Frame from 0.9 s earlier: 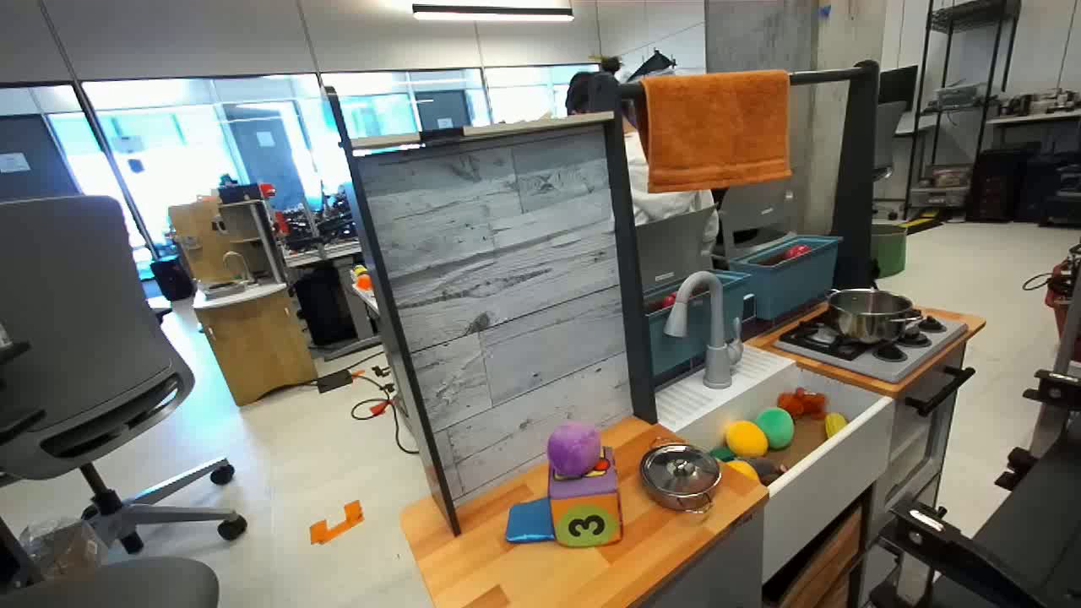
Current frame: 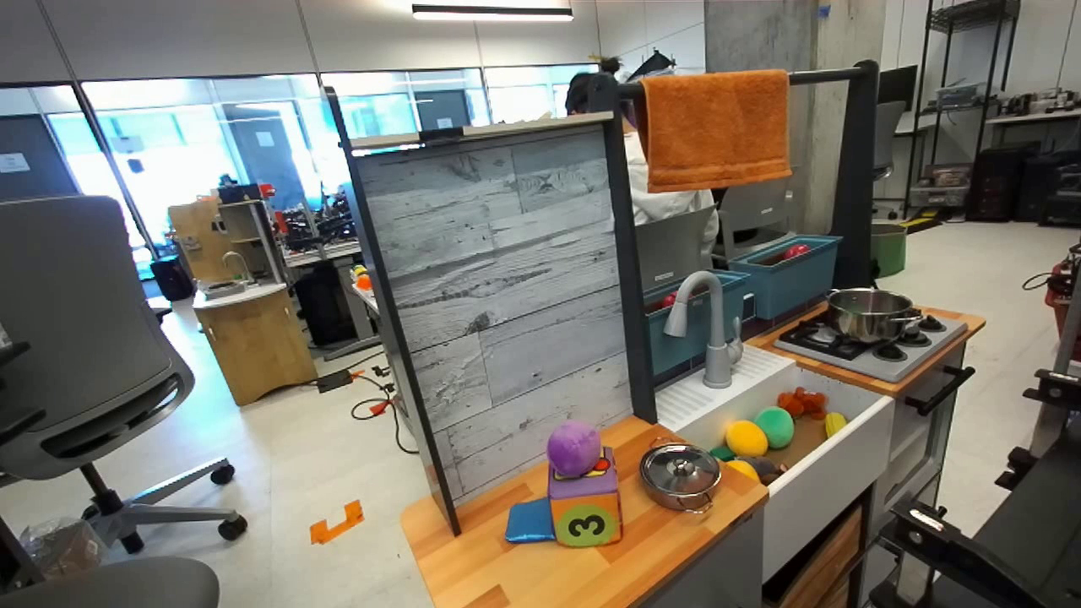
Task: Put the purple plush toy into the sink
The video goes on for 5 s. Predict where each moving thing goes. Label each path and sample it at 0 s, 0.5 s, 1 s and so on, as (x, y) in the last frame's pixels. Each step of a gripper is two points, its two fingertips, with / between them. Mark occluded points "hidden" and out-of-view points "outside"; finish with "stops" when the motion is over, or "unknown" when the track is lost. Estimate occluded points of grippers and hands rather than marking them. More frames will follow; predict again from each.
gripper: outside (899, 67)/(872, 86) (709, 148)/(688, 188) (606, 250)/(580, 286) (603, 292)/(572, 334) (583, 343)/(547, 398) (573, 363)/(533, 416) (587, 374)/(549, 423) (592, 390)/(556, 441) stops

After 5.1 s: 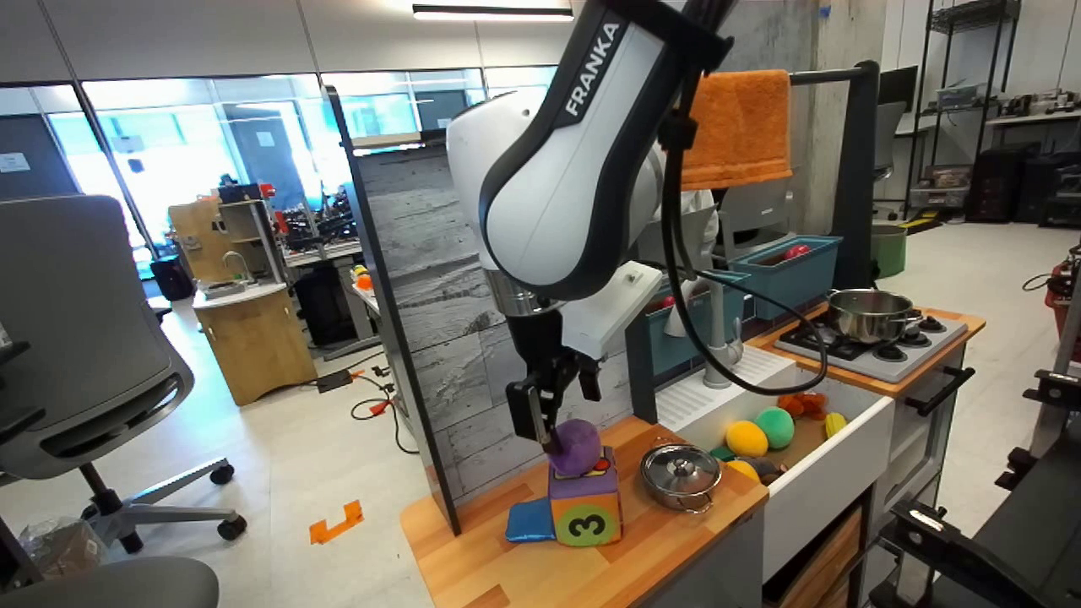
purple plush ball: (574, 448) (576, 446) (579, 443) (602, 433) (624, 424) (659, 409) (741, 370) (802, 337) (790, 325) (781, 337) (785, 427)
gripper: (591, 397)/(556, 447) (593, 404)/(559, 453) (591, 414)/(562, 458) (579, 427)/(567, 445) (594, 425)/(585, 438) (657, 400)/(647, 412) (749, 357)/(737, 367) (813, 332)/(799, 340) (807, 322)/(793, 328) (788, 305)/(759, 318) (794, 291)/(739, 316)

